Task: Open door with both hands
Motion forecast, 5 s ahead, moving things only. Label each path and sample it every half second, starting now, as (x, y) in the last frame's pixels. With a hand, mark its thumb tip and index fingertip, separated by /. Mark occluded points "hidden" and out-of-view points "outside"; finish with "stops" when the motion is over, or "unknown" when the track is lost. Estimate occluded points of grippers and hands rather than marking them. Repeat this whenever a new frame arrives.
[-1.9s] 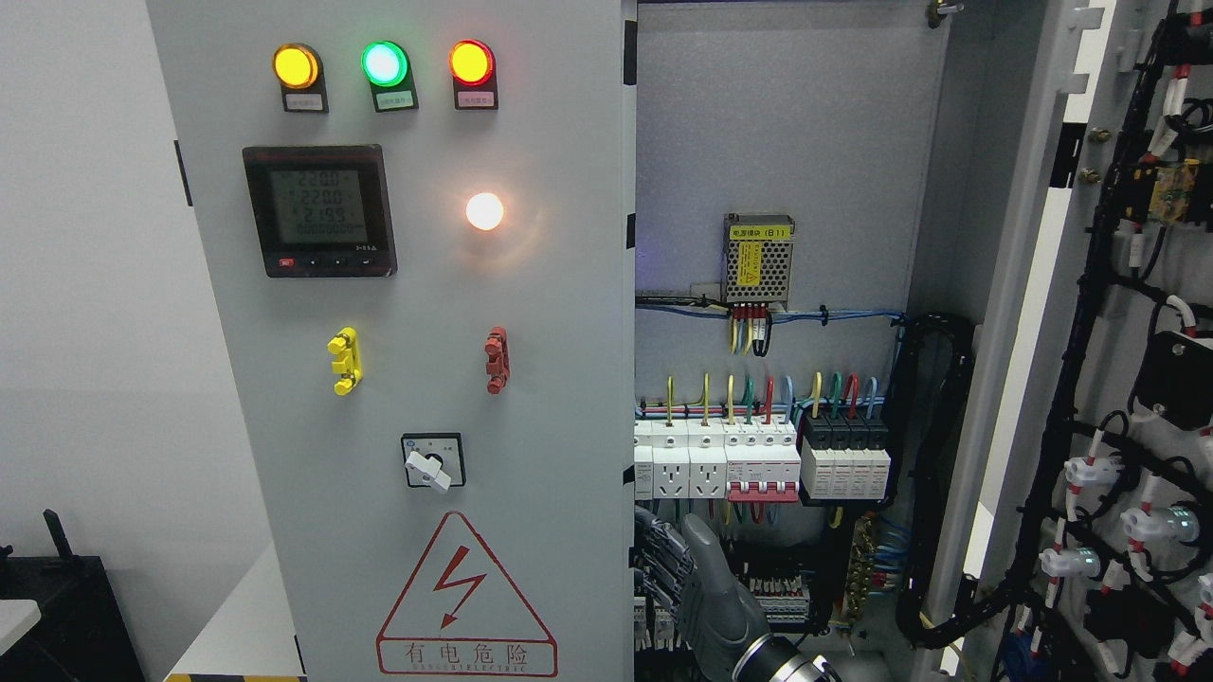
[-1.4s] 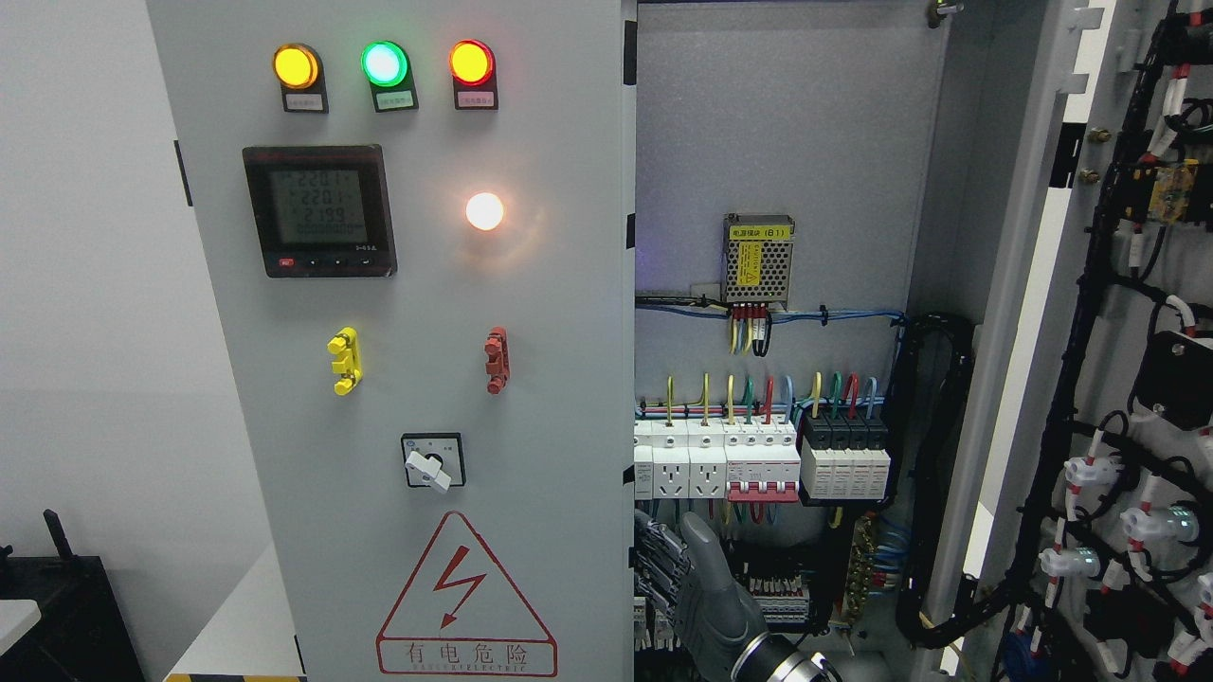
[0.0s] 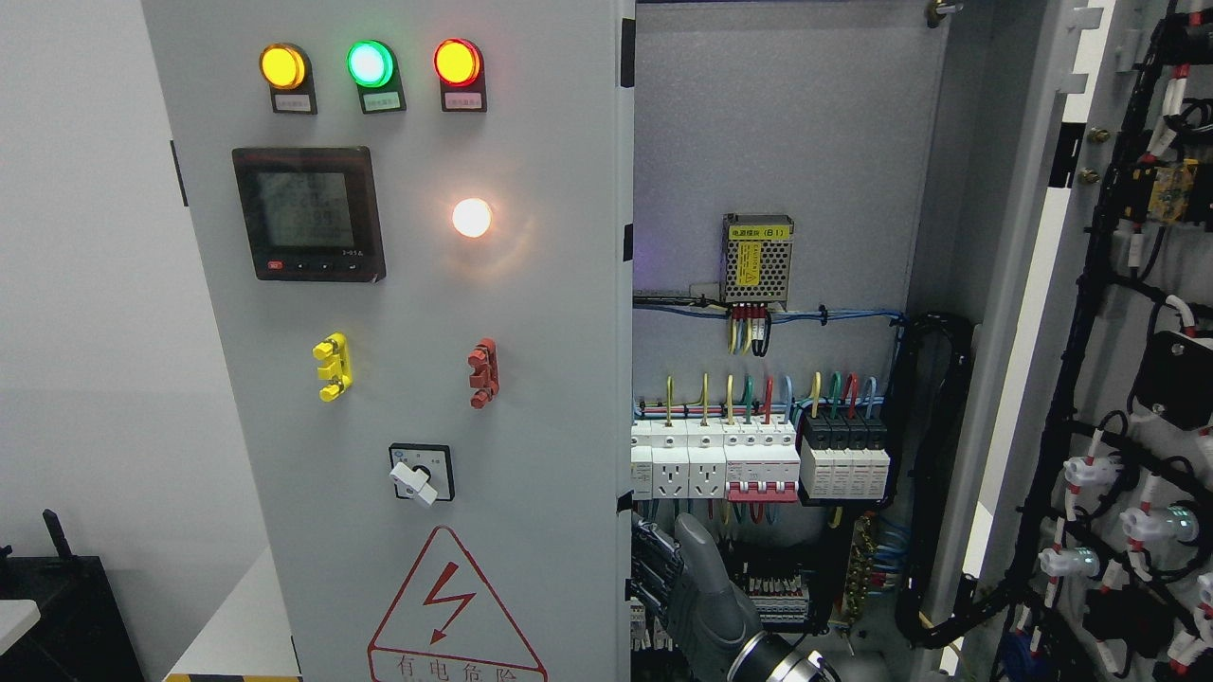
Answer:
grey cabinet door with meter and indicator lights: (417, 335) (417, 335) (412, 337) (405, 339) (395, 341) (380, 343) (365, 345) (353, 347) (332, 349) (308, 350) (276, 350)
right hand: (682, 517)/(622, 515) (677, 523)/(620, 525) (664, 529)/(615, 536) (649, 546)/(606, 553) (637, 560)/(594, 572) (621, 580)/(573, 592) (599, 603)/(553, 614) (571, 625)/(533, 638) (563, 651)/(508, 661) (535, 680)/(478, 680) outside

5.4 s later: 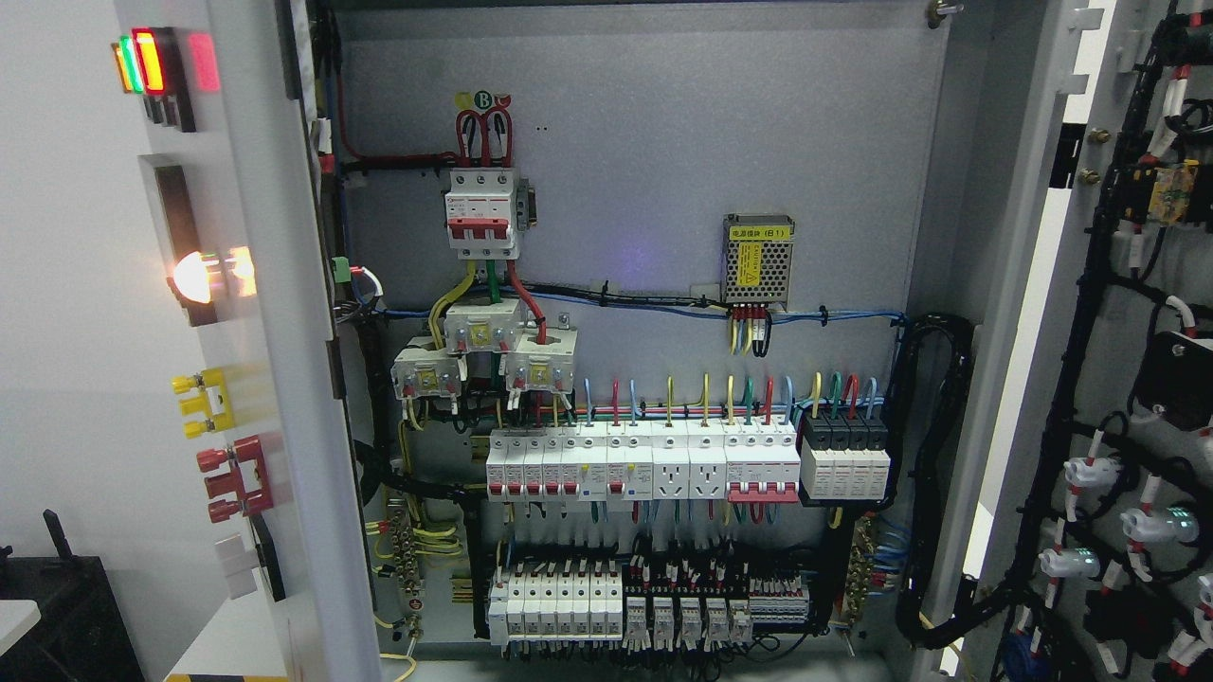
grey cabinet door with meter and indicator lights: (246, 350) (215, 350) (184, 349) (151, 349) (118, 349) (105, 349) stops

